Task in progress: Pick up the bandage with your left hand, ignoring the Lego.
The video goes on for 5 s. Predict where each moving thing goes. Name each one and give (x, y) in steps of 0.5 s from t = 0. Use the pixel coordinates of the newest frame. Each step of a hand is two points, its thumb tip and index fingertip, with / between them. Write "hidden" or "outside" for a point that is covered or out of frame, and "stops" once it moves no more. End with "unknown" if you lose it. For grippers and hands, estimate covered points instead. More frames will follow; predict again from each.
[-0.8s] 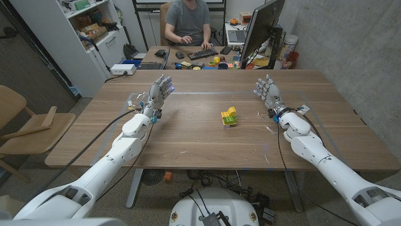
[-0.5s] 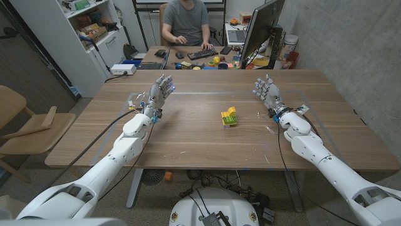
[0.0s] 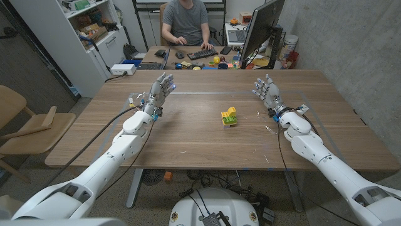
left robot hand: (165, 73)/(172, 75) (165, 77)/(173, 77) (165, 82)/(174, 78) (163, 87)/(174, 86) (159, 92)/(171, 94) (154, 100)/(166, 102) (150, 107)/(161, 109) (148, 109)/(158, 111) (149, 111)/(160, 111) (148, 114)/(158, 113) (145, 116)/(155, 115)

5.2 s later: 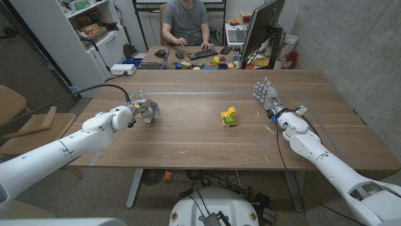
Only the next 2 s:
white bandage roll: (148, 117) (148, 112) (143, 94) (141, 77) (142, 65)
left robot hand: (145, 117)/(154, 116) (144, 114)/(154, 113) (141, 98)/(151, 96) (140, 82)/(150, 79) (140, 69)/(151, 67)
human hand on the left: (183, 43)/(187, 44) (183, 43)/(187, 44) (183, 44)/(186, 46) (186, 47)/(188, 49) (190, 50)/(192, 53)

